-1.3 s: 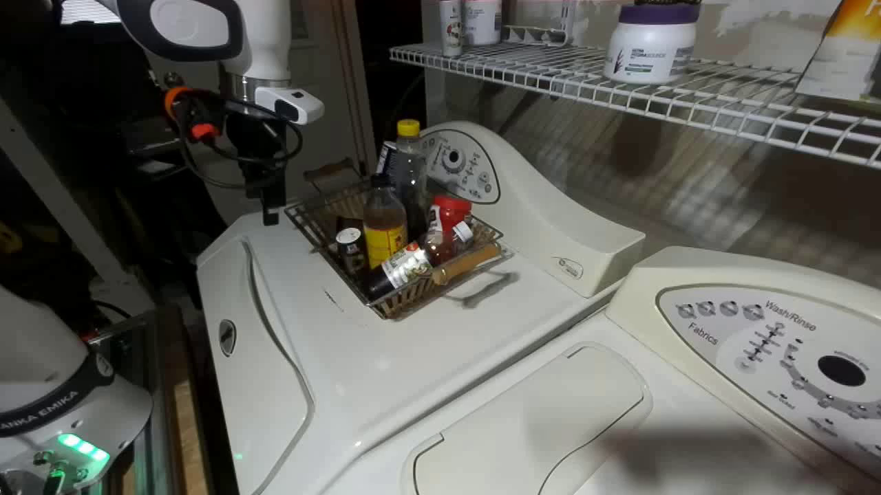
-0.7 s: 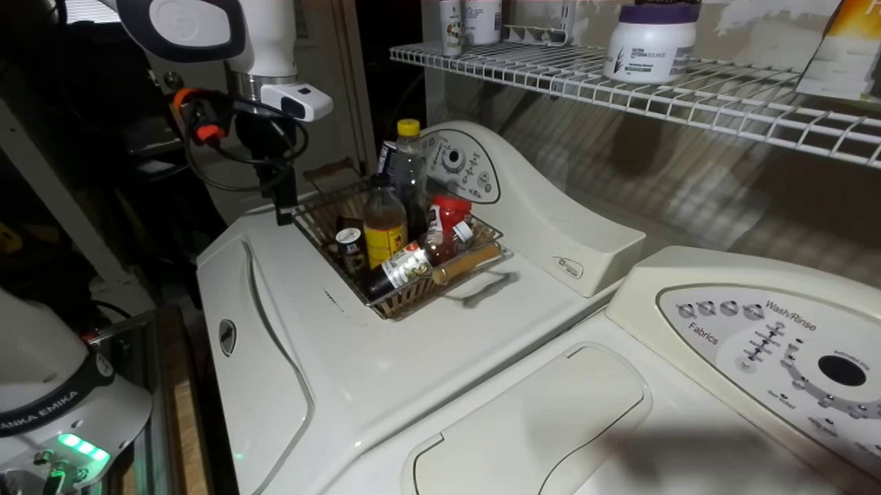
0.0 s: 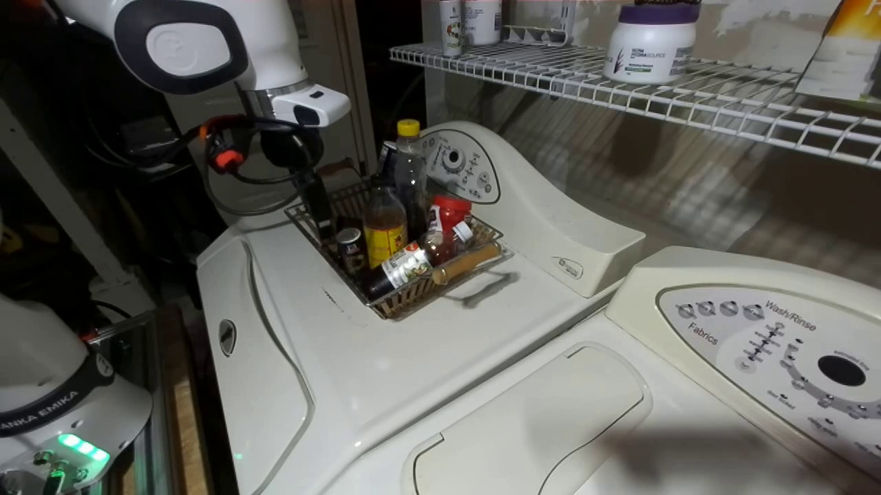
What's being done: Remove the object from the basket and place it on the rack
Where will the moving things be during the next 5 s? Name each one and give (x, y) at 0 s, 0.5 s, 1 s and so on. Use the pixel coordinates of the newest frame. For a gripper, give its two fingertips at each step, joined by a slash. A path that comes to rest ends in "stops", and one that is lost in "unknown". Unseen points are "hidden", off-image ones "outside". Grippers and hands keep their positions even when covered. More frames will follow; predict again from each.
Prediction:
small dark spice bottle with white cap: (352, 253) (352, 253) (352, 253) (352, 253) (352, 253) (352, 253) (344, 244) (333, 230) (314, 166) (309, 121) (318, 104)
gripper: (328, 235)/(314, 212) (336, 245)/(325, 220) (342, 248)/(334, 224) (348, 246)/(343, 234) (348, 247)/(344, 233) (357, 249)/(351, 227) (360, 246)/(357, 232) (337, 223)/(336, 210) (314, 157)/(315, 145) (311, 94)/(309, 86) (314, 95)/(312, 87)

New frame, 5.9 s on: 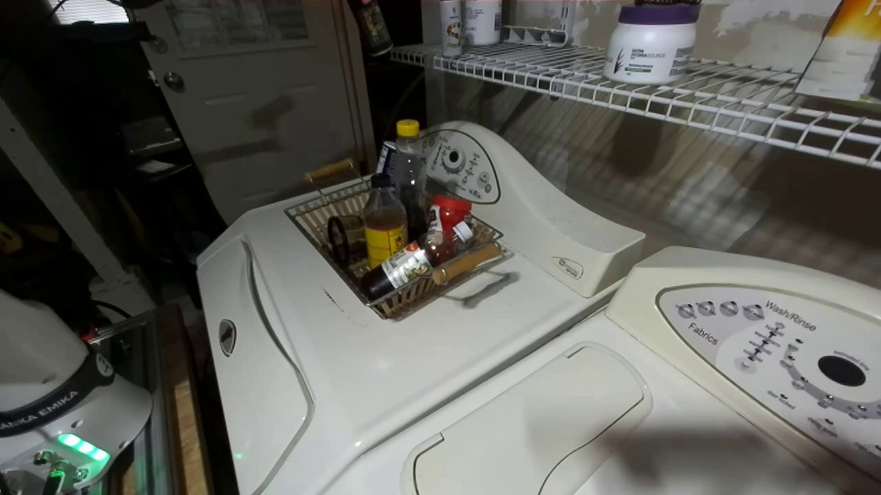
small dark spice bottle with white cap: (372, 23) (409, 8) (439, 1) (455, 5) (465, 12) (470, 17) (474, 22) (477, 24) stops
gripper: outside outside outside outside outside outside outside/(466, 3) (488, 2)/(468, 6) (490, 2)/(468, 7) (497, 7)/(457, 14) outside

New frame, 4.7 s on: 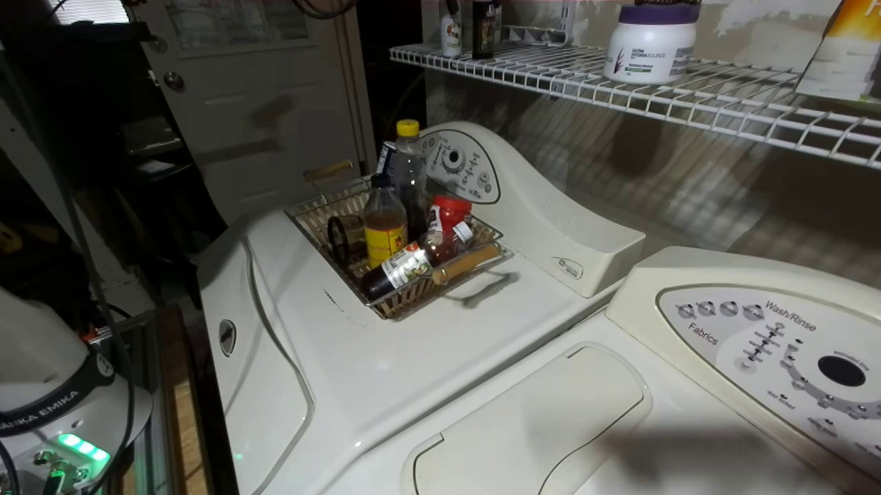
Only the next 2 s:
gripper: (497, 3)/(457, 11) outside outside outside outside

